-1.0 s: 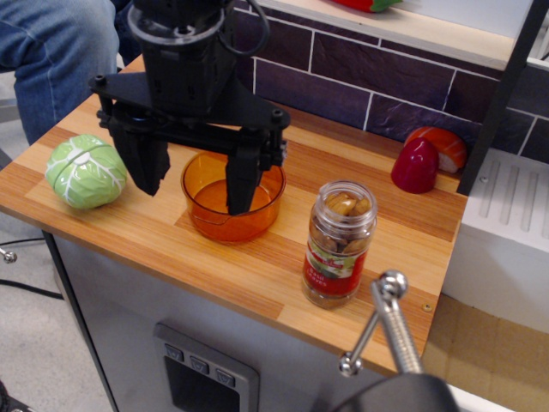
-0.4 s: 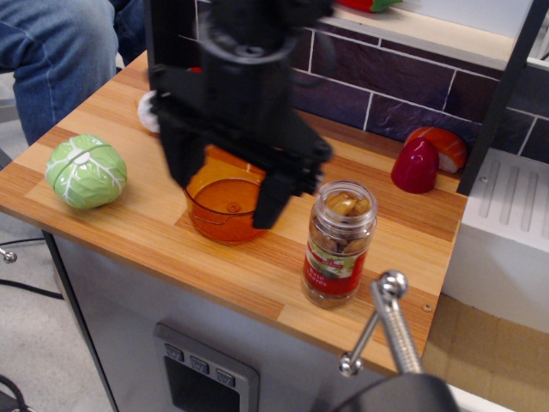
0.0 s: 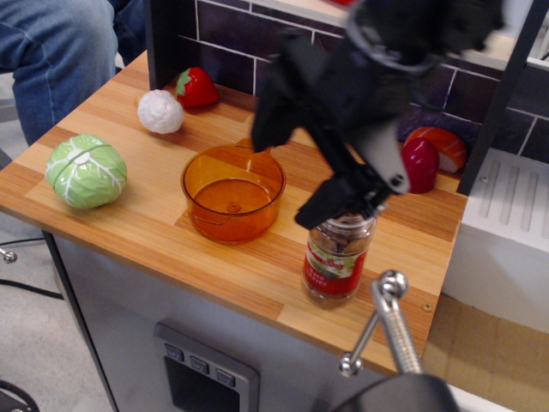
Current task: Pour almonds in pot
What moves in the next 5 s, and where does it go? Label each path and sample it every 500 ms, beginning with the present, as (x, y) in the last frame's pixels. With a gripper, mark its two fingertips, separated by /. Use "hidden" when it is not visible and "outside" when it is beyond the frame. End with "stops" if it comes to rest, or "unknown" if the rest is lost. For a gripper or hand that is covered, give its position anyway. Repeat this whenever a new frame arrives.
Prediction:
clear jar with red label: (338, 245) (338, 245) (335, 245) (331, 247) (313, 257) (304, 245) (307, 216) (331, 183) (318, 169) (316, 165) (313, 161)
almonds: (338, 247) (338, 247) (335, 246) (331, 248) (313, 258) (305, 249) (307, 218) (327, 183) (302, 173) (266, 187) (230, 200)
black two-finger gripper: (257, 149)/(299, 222) (352, 154)/(363, 228) (374, 198)/(376, 264) (362, 200)/(357, 265) (322, 228)/(308, 288) (308, 221)/(298, 274) (306, 196)/(305, 240) (342, 166)/(336, 198) (335, 147)/(320, 173) (331, 140)/(315, 165) (327, 134)/(311, 156)

